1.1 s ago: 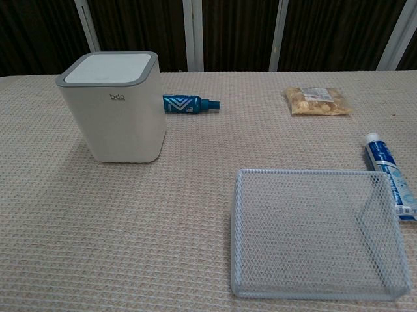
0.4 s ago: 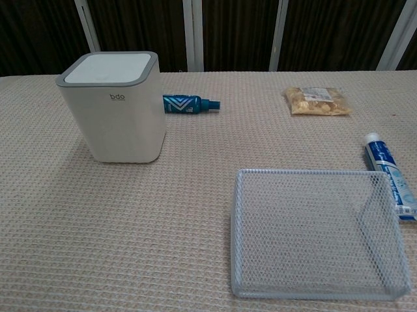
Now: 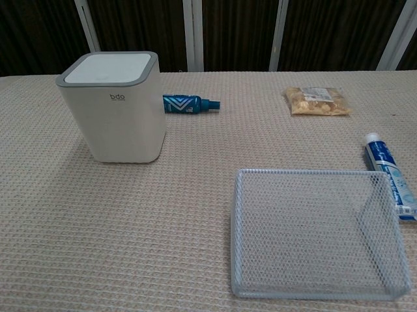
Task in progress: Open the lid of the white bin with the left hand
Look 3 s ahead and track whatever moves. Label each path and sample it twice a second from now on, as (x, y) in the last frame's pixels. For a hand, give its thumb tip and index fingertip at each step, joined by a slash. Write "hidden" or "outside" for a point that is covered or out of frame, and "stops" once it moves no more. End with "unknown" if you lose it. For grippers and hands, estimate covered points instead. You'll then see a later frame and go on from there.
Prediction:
white bin lid: (109, 68) (109, 68) (109, 68) (109, 68) (107, 70) (108, 63) (114, 35)
left robot hand: outside outside outside (72, 79)/(102, 65) (79, 85)/(100, 80) (78, 82)/(85, 87) outside

